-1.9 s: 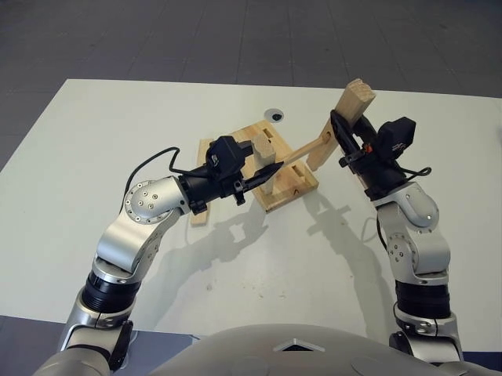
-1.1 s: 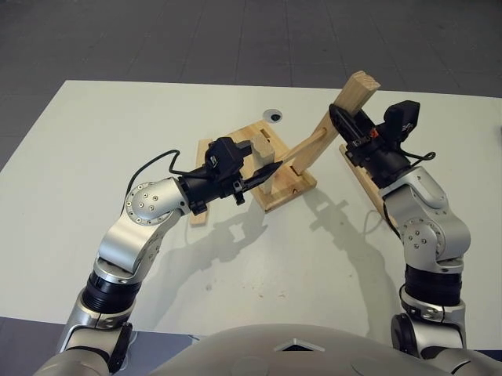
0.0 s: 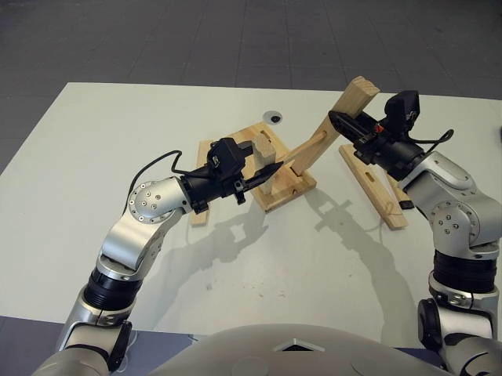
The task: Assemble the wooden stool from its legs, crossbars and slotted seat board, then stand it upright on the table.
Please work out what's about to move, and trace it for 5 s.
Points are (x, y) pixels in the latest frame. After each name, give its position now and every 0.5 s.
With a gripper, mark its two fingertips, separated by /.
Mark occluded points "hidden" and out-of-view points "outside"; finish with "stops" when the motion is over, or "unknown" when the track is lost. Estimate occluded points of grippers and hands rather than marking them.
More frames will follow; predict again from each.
slotted wooden seat board: (266, 165) (267, 164) (260, 167) (252, 170) (253, 170) (251, 172) stops
wooden stool leg: (265, 165) (267, 164) (254, 166) (240, 166) (239, 168) (218, 168) (196, 164) stops
wooden stool leg: (335, 125) (336, 129) (329, 137) (317, 140) (318, 141) (306, 154) (293, 171) stops
wooden crossbar with black tip: (299, 150) (300, 152) (290, 159) (278, 162) (278, 163) (262, 171) (245, 178) stops
left gripper: (266, 144)/(283, 162) (268, 143)/(286, 161) (250, 146)/(275, 168) (230, 123)/(264, 158) (234, 61)/(264, 112) (144, 0)/(188, 0) (142, 10)/(184, 10) (200, 34)/(217, 35) (181, 17)/(190, 18) (220, 58)/(225, 60) (211, 33)/(217, 31)
right gripper: (329, 112)/(349, 107) (331, 117)/(350, 114) (322, 130)/(342, 125) (329, 108)/(349, 106) (374, 48)/(395, 50) (324, 96)/(357, 94) (311, 82)/(335, 77) (283, 89)/(293, 84) (290, 45)/(296, 41) (264, 103)/(268, 99) (289, 72)/(294, 68)

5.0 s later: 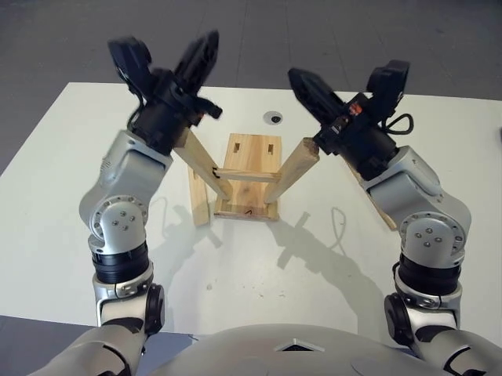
slotted wooden seat board: (250, 175) (250, 175) (250, 175) (262, 180) (267, 175) (264, 172) (265, 172) (262, 171) (250, 171) (255, 174) (263, 180)
wooden stool leg: (200, 164) (199, 162) (199, 162) (224, 174) (229, 165) (229, 163) (229, 164) (232, 168) (247, 169) (270, 172) (313, 175)
wooden stool leg: (293, 168) (294, 168) (294, 168) (321, 165) (323, 158) (322, 157) (323, 157) (321, 157) (313, 134) (320, 129) (328, 121)
wooden crossbar with black tip: (247, 175) (246, 175) (246, 175) (271, 180) (274, 172) (274, 170) (273, 171) (274, 173) (278, 160) (293, 156) (317, 146)
left gripper: (211, 33)/(217, 31) (110, 40)/(124, 34) (102, 100)/(151, 96) (173, 144)/(227, 145) (170, 104)/(226, 105) (161, 8)/(218, 8) (219, 46)/(249, 48) (236, 61)/(248, 62) (224, 61)/(247, 63) (219, 148)/(264, 164) (220, 99)/(271, 112)
right gripper: (289, 72)/(294, 68) (352, 57)/(358, 55) (333, 121)/(336, 118) (314, 147)/(318, 143) (333, 98)/(338, 95) (356, 9)/(365, 9) (314, 56)/(320, 53) (314, 65)/(321, 63) (352, 18)/(367, 23) (398, 22)/(428, 38) (353, 43)/(382, 51)

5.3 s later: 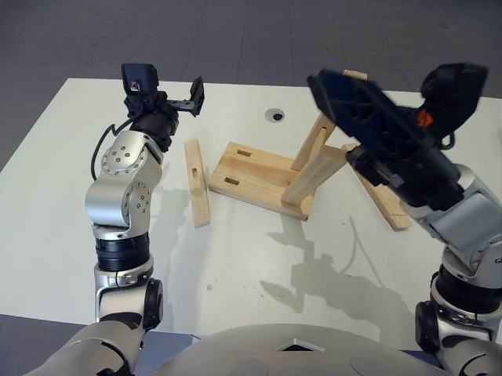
slotted wooden seat board: (264, 180) (271, 175) (282, 172) (282, 172) (282, 172) (282, 172) (282, 170) (283, 179) (282, 180) (282, 181) (287, 182)
wooden stool leg: (315, 175) (331, 157) (355, 129) (356, 129) (357, 129) (358, 129) (354, 119) (355, 122) (347, 114) (346, 114) (345, 110)
wooden stool leg: (329, 121) (322, 104) (308, 89) (308, 89) (308, 89) (308, 89) (299, 86) (294, 91) (279, 94) (277, 94) (273, 97)
wooden crossbar with black tip: (318, 146) (322, 134) (328, 118) (328, 118) (328, 118) (329, 117) (322, 110) (319, 115) (309, 114) stops
left gripper: (142, 77)/(201, 76) (155, 95)/(213, 95) (169, 110)/(224, 111) (172, 116)/(222, 122) (175, 123)/(221, 134) (179, 129)/(220, 145) (196, 132)/(233, 151) (209, 143)/(240, 168) (228, 145)/(253, 175) (217, 149)/(247, 175) (226, 161)/(254, 188)
right gripper: (309, 77)/(325, 70) (297, 115)/(327, 91) (325, 76)/(368, 51) (325, 94)/(372, 75) (325, 113)/(376, 98) (325, 131)/(380, 122) (321, 116)/(364, 90) (317, 172)/(347, 148) (343, 173)/(382, 155) (342, 165)/(380, 152) (349, 162)/(392, 149)

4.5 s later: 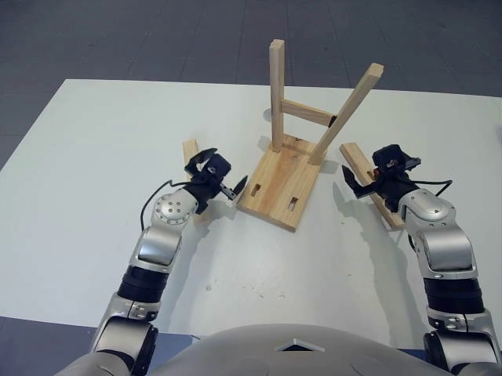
wooden stool leg: (373, 185) (373, 185) (373, 185) (374, 185) (374, 185) (370, 185) (370, 185) (365, 185) (361, 184) stops
wooden crossbar with black tip: (398, 184) (398, 184) (398, 184) (398, 184) (393, 186) (387, 188) (386, 189) (379, 191) (376, 193) (382, 193) (385, 192)
left gripper: (217, 149)/(247, 175) (226, 161)/(254, 188) (205, 153)/(241, 174) (169, 132)/(217, 145) (178, 136)/(224, 150) (186, 142)/(231, 157) (189, 144)/(233, 161) (191, 147)/(235, 165) stops
right gripper: (342, 165)/(380, 152) (349, 162)/(392, 149) (372, 165)/(420, 154) (400, 178)/(442, 170) (395, 188)/(425, 182) (387, 190)/(414, 185) (384, 192)/(397, 189) (377, 194)/(396, 191) (368, 196)/(405, 185) (373, 195)/(401, 197) (376, 198)/(395, 197)

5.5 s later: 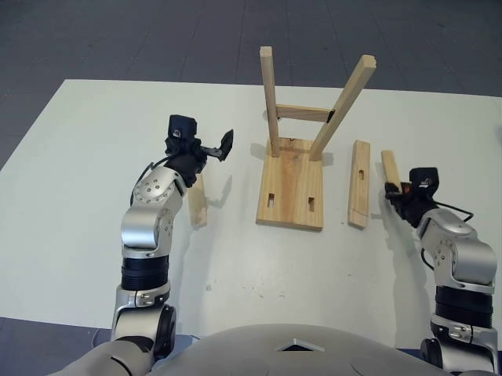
wooden crossbar with black tip: (391, 174) (343, 142) (295, 111) (289, 100) (292, 99) (189, 69) (163, 134) (166, 148) (169, 150) (172, 154) (172, 158)
left gripper: (180, 122)/(233, 129) (236, 87)/(273, 90) (291, 52)/(314, 50) (294, 57)/(309, 55) (286, 58)/(296, 57) (170, 30)/(181, 27) (144, 110)/(151, 107) (147, 125)/(153, 123) (153, 128)/(159, 125) (159, 133)/(166, 130) (160, 137)/(168, 134)
right gripper: (386, 183)/(401, 183) (340, 158)/(356, 150) (294, 133)/(311, 118) (289, 122)/(306, 108) (291, 123)/(308, 108) (296, 129)/(328, 104) (306, 134)/(353, 103) (304, 140)/(352, 109) (303, 139)/(351, 108) (304, 137)/(352, 106) (304, 134)/(353, 102)

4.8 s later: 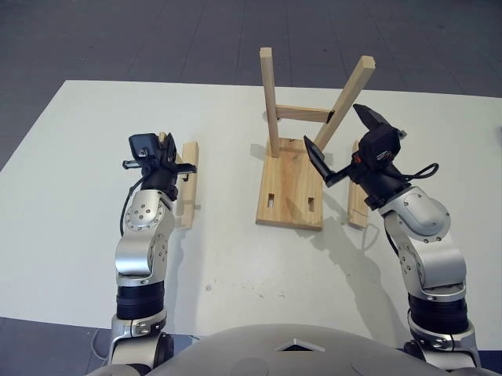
left gripper: (162, 136)/(170, 133) (163, 146)/(171, 144) (174, 170)/(184, 170) (154, 136)/(182, 134) (112, 63)/(176, 62) (140, 92)/(197, 91) (127, 79)/(186, 78) (100, 43)/(166, 39) (122, 95)/(179, 90) stops

